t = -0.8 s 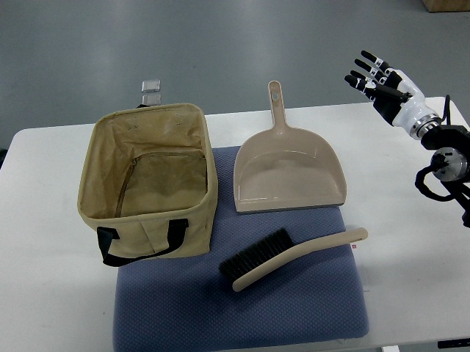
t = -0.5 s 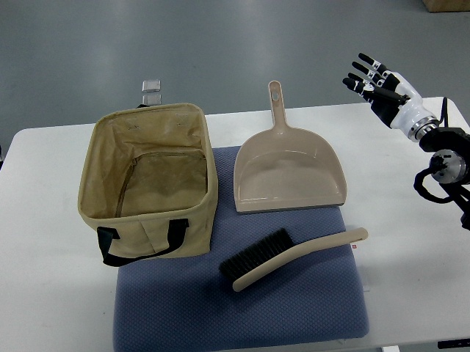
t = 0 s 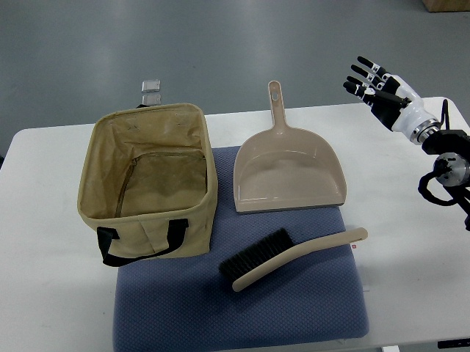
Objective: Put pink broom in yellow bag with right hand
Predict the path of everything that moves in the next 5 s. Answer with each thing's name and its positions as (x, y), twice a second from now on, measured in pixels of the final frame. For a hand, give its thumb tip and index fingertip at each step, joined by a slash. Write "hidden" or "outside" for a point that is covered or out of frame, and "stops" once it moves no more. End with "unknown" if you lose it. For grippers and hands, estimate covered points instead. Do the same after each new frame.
pink broom with black bristles: (287, 257) (287, 257) (287, 257) (287, 257) (287, 257) (287, 257) (287, 257) (287, 257) (287, 257) (291, 237) (303, 156)
white and black robot hand: (345, 84)/(359, 59) (350, 87)/(363, 60) (340, 121)/(338, 85) (329, 155)/(312, 110) (319, 189)/(287, 135) (326, 212)/(292, 170) (333, 235)/(298, 205) (338, 254)/(304, 235) (334, 250)/(310, 237) (336, 219)/(319, 208) (351, 129)/(337, 119)

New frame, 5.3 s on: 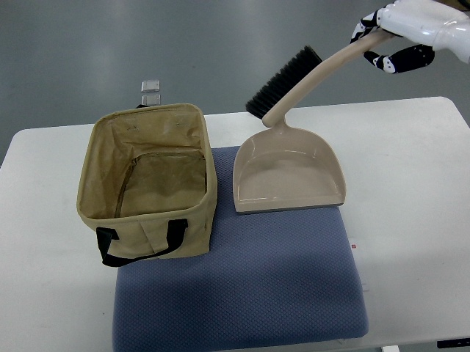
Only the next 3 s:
pink broom with black bristles: (312, 78) (215, 68) (162, 128) (181, 157) (175, 156) stops
white and black robot hand: (365, 54)/(352, 43) (270, 29)/(254, 18) (204, 84)/(185, 76) (216, 97)/(178, 58) (252, 62)/(228, 2) (329, 41)/(347, 12) (350, 70)/(371, 41)

